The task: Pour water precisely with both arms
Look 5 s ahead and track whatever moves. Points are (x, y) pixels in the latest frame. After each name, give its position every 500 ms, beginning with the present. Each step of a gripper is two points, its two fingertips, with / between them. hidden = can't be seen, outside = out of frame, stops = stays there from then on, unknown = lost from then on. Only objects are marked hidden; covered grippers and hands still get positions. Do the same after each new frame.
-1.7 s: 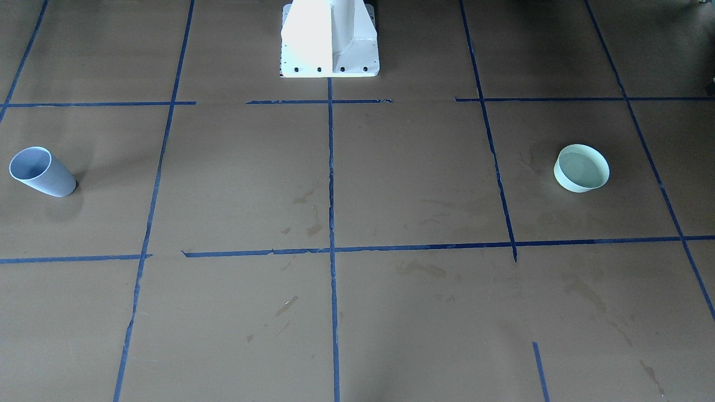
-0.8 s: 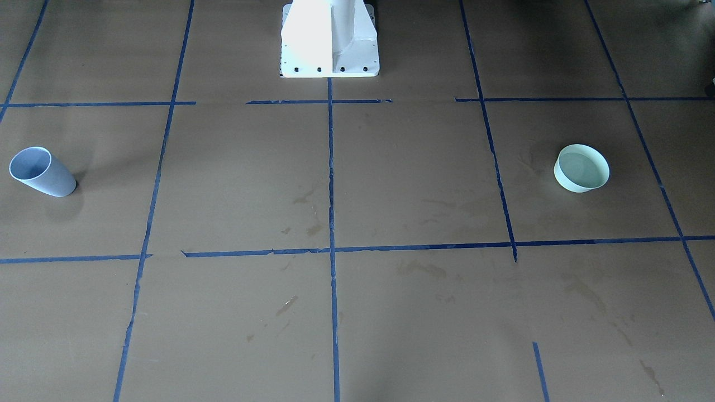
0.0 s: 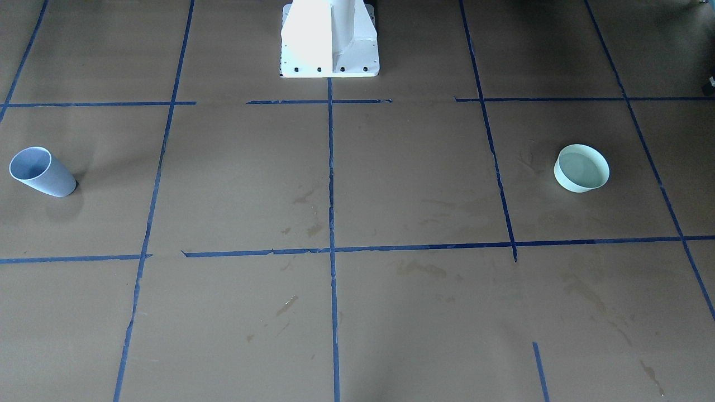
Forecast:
pale green bowl: (581, 169) (581, 169) (581, 169) (581, 169) (581, 169) (581, 169) (580, 169) (578, 169) (550, 168) (506, 167) (458, 168)
robot's left gripper: outside/(704, 93) outside/(678, 104) (671, 136)/(633, 132) (650, 158)/(613, 156) (626, 162)/(591, 161) (616, 165)/(589, 164) (606, 169)/(594, 168) (599, 171)/(597, 171) (579, 165)/(578, 165) (546, 171)/(545, 171) (473, 166)/(472, 165)

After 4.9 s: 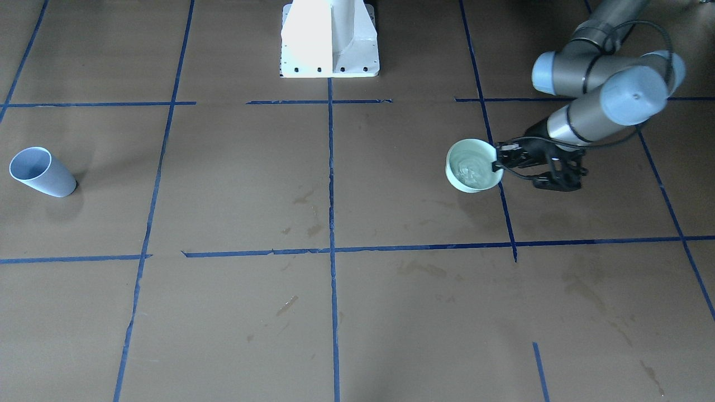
pale green bowl: (474, 166) (415, 171) (357, 175) (333, 179) (329, 183) stops
robot's left gripper: (494, 168)/(493, 168) (422, 161)/(421, 161) (370, 169)/(368, 169) (354, 181)/(352, 181) (350, 184)/(349, 184) (356, 184)/(344, 184) (370, 177)/(336, 177) (387, 166)/(351, 164) (407, 158)/(371, 157) (411, 158)/(375, 156) (416, 155)/(380, 154)
robot's right gripper: outside outside outside outside outside outside outside (4, 104)/outside (43, 113)/(0, 125) (65, 131)/(21, 136) (62, 137)/(20, 141)

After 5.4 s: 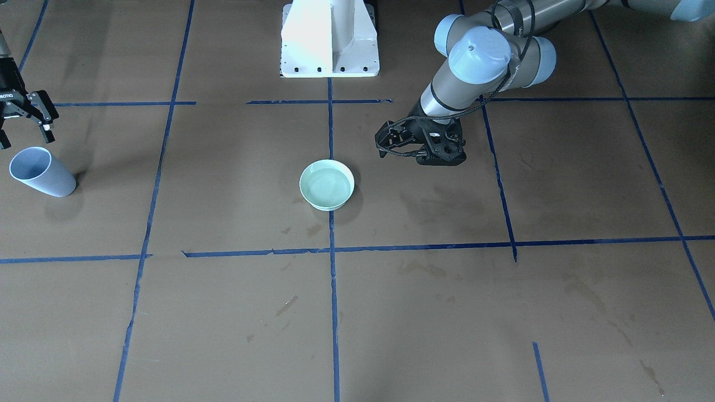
robot's right gripper: (49, 142)/(8, 147) (60, 143)/(17, 149) (60, 152)/(15, 155) (66, 155)/(21, 158) (66, 157)/(22, 160) (73, 162)/(29, 165) (71, 164)/(27, 167) (74, 164)/(31, 168) (72, 165)/(28, 169) (66, 168)/(22, 172) (68, 171)/(24, 174)

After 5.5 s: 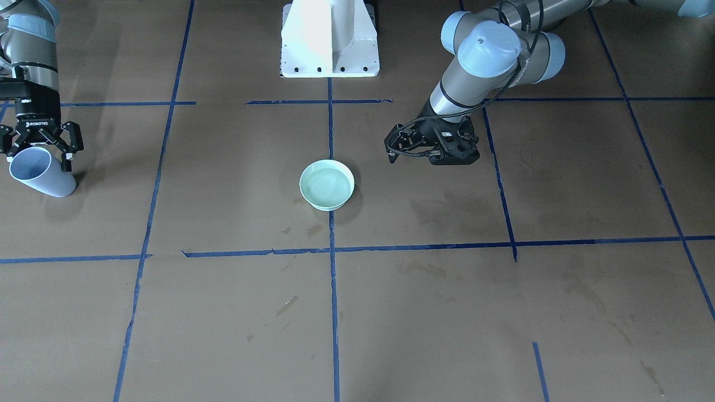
light blue cup: (42, 172) (42, 172) (42, 172) (47, 174) (67, 175) (97, 175) (157, 170) (218, 164) (264, 160) (270, 161) (275, 162)
robot's left gripper: (427, 160)/(391, 160) (427, 159)/(391, 160) (427, 159)/(391, 159) (428, 157)/(392, 157) (428, 156)/(392, 155) (432, 154)/(396, 153) (436, 153)/(400, 153) (441, 150)/(406, 150) (443, 150)/(407, 150) stops
robot's right gripper: (66, 171)/(21, 174) (64, 172)/(19, 175) (62, 174)/(20, 176) (65, 177)/(27, 179) (83, 178)/(42, 181) (132, 177)/(91, 181) (194, 174)/(152, 179) (254, 168)/(214, 172) (287, 162)/(251, 164) (298, 163)/(266, 162) (290, 167)/(265, 163)

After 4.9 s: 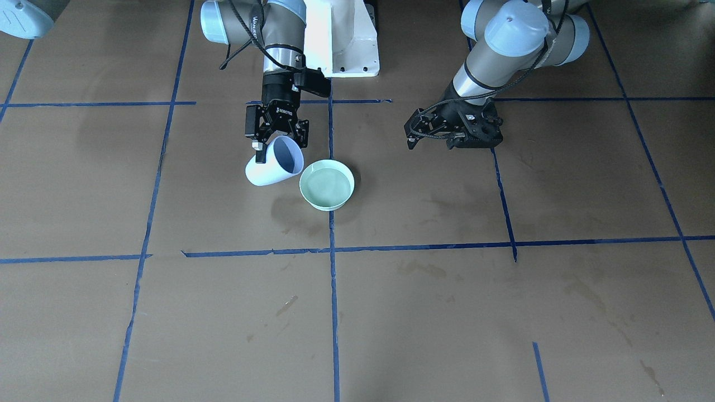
light blue cup: (275, 162) (277, 164) (280, 166) (280, 166) (279, 165) (278, 164) (279, 164) (273, 161) (250, 154) (227, 147) (165, 154)
robot's right gripper: (292, 166)/(265, 163) (291, 167)/(271, 162) (295, 172)/(280, 165) (290, 171)/(284, 164) (286, 170)/(287, 162) (284, 169)/(290, 161) (284, 168)/(292, 161) (291, 168)/(287, 160) (291, 168)/(269, 162) (251, 155)/(212, 151) (177, 149)/(134, 144)

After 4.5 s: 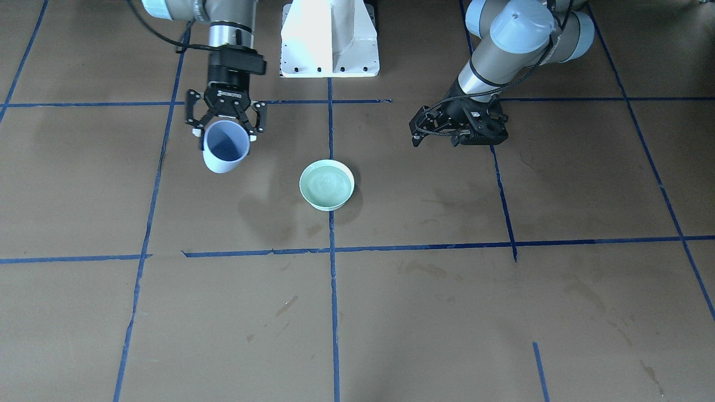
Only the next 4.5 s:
light blue cup: (226, 146) (160, 155) (95, 163) (48, 170) (42, 174) (39, 176) stops
robot's right gripper: (247, 154)/(207, 150) (172, 149)/(129, 144) (104, 166)/(64, 163) (69, 175)/(30, 173) (61, 180)/(23, 178) (57, 183)/(21, 181) (55, 184)/(18, 182) (56, 184)/(15, 181) (50, 178)/(7, 176) (55, 167)/(14, 168)

